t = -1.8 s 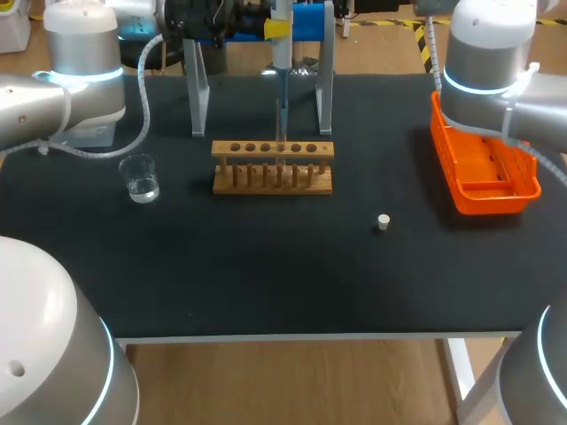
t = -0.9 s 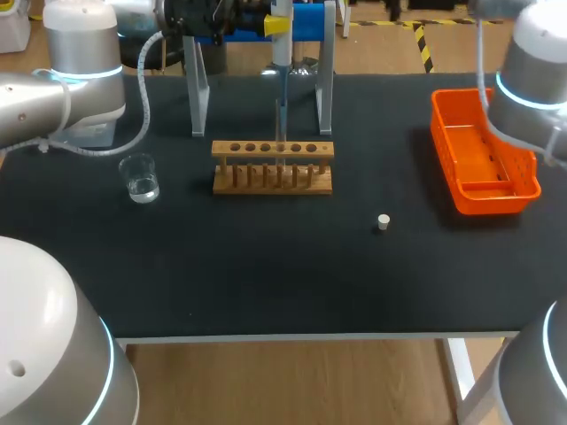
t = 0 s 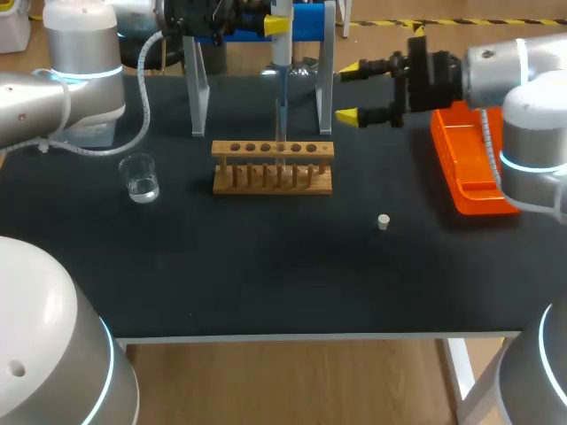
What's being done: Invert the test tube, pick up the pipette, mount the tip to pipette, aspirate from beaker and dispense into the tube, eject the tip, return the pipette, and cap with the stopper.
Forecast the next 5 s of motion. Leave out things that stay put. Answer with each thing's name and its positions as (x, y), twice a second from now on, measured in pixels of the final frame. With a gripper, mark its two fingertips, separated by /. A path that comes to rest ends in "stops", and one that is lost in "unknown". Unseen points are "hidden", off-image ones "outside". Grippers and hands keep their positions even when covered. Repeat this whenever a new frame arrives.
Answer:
white and blue pipette: (283, 30) (283, 30) (283, 30) (283, 30) (283, 30) (283, 30) (283, 30) (283, 27) (284, 22) (287, 16) (290, 10)
translucent pipette tip: (283, 119) (283, 119) (283, 119) (283, 119) (283, 119) (283, 119) (283, 119) (283, 117) (284, 112) (285, 107) (285, 101)
robot's left gripper: (293, 12)/(290, 19) (293, 12)/(290, 19) (293, 12)/(290, 19) (293, 12)/(290, 19) (293, 12)/(290, 19) (293, 12)/(290, 19) (293, 12)/(290, 19) (293, 9)/(291, 17) (295, 4)/(292, 12) outside/(295, 4) outside
robot's right gripper: (333, 114)/(335, 79) (297, 135)/(299, 103) (282, 139)/(285, 106) (272, 143)/(276, 110) (262, 147)/(267, 115) (255, 147)/(261, 116) stops

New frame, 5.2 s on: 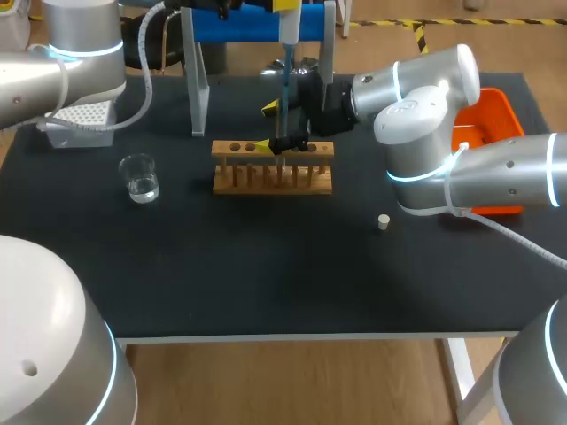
white and blue pipette: (291, 7) (294, 3) (285, 1) (279, 25) (280, 65) (280, 104) (285, 106) stops
translucent pipette tip: (285, 99) (287, 93) (277, 89) (272, 111) (275, 148) (278, 185) (284, 187) stops
robot's left gripper: outside outside outside outside (259, 54)/(258, 64) (290, 86)/(289, 96) (300, 86)/(300, 96) stops
robot's right gripper: (254, 147)/(260, 116) (254, 147)/(260, 116) (254, 147)/(260, 116) (254, 147)/(260, 116) (254, 147)/(260, 116) (254, 147)/(260, 116) (254, 147)/(260, 116) (257, 144)/(264, 114) (286, 136)/(293, 105) (319, 132)/(325, 100) (349, 135)/(346, 99)

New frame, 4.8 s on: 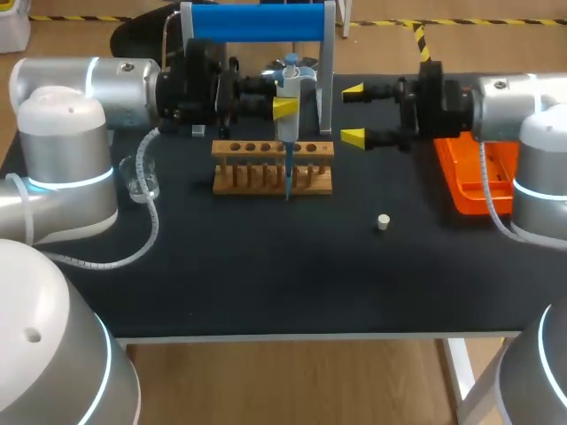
white and blue pipette: (289, 108) (289, 108) (289, 108) (289, 108) (289, 108) (289, 108) (289, 109) (289, 110) (299, 109) (346, 97) (392, 84)
translucent pipette tip: (288, 189) (288, 189) (288, 189) (288, 189) (288, 189) (288, 189) (285, 191) (285, 191) (294, 191) (333, 179) (371, 165)
robot's left gripper: (299, 90)/(299, 100) (299, 90)/(299, 100) (299, 90)/(299, 100) (299, 90)/(299, 100) (299, 90)/(299, 100) (299, 90)/(299, 100) (300, 91)/(299, 102) (299, 91)/(299, 102) (300, 81)/(299, 110) (300, 76)/(299, 115) (300, 76)/(299, 115)
robot's right gripper: (337, 133)/(338, 99) (349, 140)/(343, 103) (316, 136)/(311, 102) (294, 131)/(290, 101) (283, 131)/(280, 107) (275, 131)/(273, 110) (272, 124)/(271, 114) (272, 124)/(271, 114) (278, 126)/(276, 115) (335, 110)/(331, 100) (375, 98)/(371, 89)

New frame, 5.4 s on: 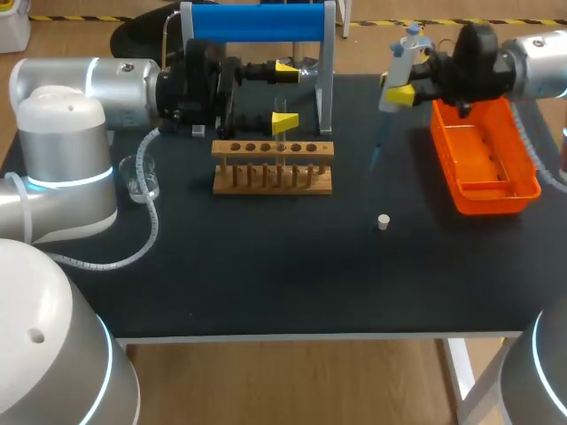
white and blue pipette: (399, 79) (442, 73) (485, 68) (529, 62) stops
translucent pipette tip: (375, 159) (415, 151) (454, 143) (494, 135) stops
robot's left gripper: (300, 76)/(299, 115) (300, 76)/(299, 115) (300, 76)/(299, 115) (300, 76)/(299, 115) (300, 76)/(299, 115) (300, 76)/(299, 115) (301, 74)/(300, 113) (371, 36)/(372, 72) (425, 18)/(428, 48) (428, 29)/(429, 35) (464, 20)/(464, 20)
robot's right gripper: (383, 93)/(379, 83) (467, 70)/(462, 60) (518, 68)/(512, 58) stops

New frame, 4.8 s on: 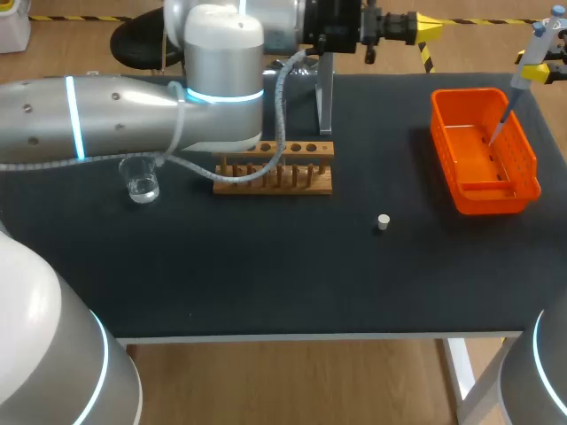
translucent pipette tip: (496, 132) (496, 132) (496, 132) (496, 132) (496, 132) (496, 133) (496, 133) (495, 134) (497, 135) (500, 168) hidden
robot's left gripper: (444, 27)/(444, 27) (495, 12)/(495, 12) (522, 14)/(522, 14) (531, 12)/(531, 12) (540, 11)/(540, 11) (544, 13)/(544, 13) (547, 14)/(547, 14) (547, 17)/(547, 17) (546, 20)/(546, 20) (543, 24)/(543, 24) (543, 19)/(543, 19)

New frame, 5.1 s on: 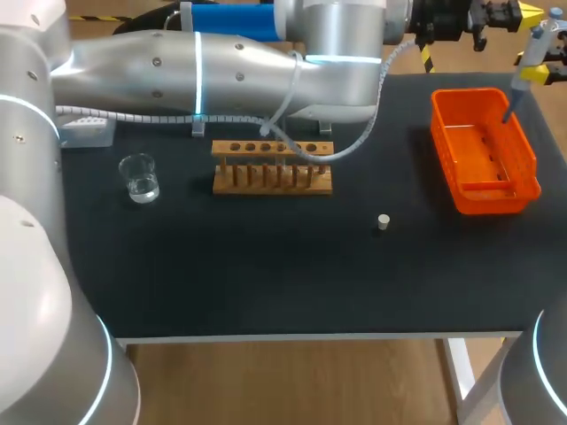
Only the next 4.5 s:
white and blue pipette: (529, 60) (529, 59) (529, 59) (529, 59) (529, 59) (529, 59) (529, 59) (516, 61) (442, 84) (398, 99)
robot's left gripper: (544, 14)/(544, 14) outside/(546, 4) (484, 3)/(490, 35) (410, 41)/(414, 77) (343, 71)/(346, 104) (313, 78)/(317, 112) stops
robot's right gripper: (518, 70)/(514, 61) (519, 69)/(514, 60) (519, 69)/(515, 60) (519, 69)/(515, 60) (519, 69)/(514, 60) (519, 69)/(515, 60) (519, 69)/(514, 60) (505, 70)/(501, 60) (428, 87)/(423, 77) (373, 115)/(369, 104)

